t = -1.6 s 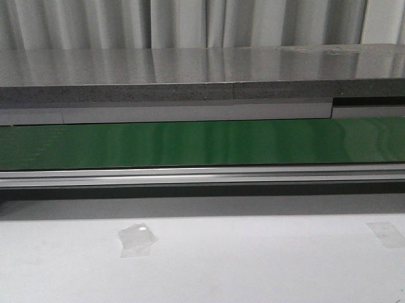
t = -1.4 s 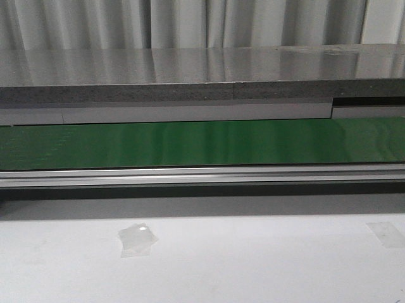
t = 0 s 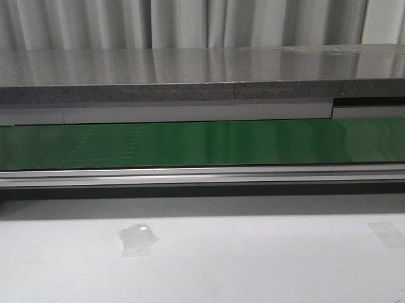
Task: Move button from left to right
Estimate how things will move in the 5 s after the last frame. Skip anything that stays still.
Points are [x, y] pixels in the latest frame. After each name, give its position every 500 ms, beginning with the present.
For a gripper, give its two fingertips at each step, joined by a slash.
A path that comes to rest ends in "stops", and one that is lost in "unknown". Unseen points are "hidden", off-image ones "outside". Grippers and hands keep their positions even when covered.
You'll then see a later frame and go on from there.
yellow push button with black body: hidden hidden hidden hidden hidden [9, 136] [33, 138] [60, 137] [89, 137] [117, 136] [145, 135]
robot's left gripper: outside outside outside outside/[5, 145] outside outside outside outside stops

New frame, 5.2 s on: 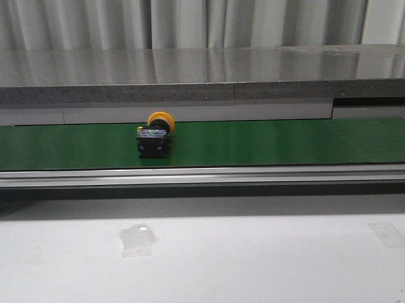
yellow push button with black body: [156, 135] [185, 134] [216, 134] [245, 133] [274, 133] [305, 132] [336, 132] [366, 131] [391, 107] hidden hidden
robot's right gripper: outside outside outside outside outside [373, 68]/outside [345, 106]/[389, 105] [340, 140]/[380, 135] [352, 146]/[378, 143] outside outside

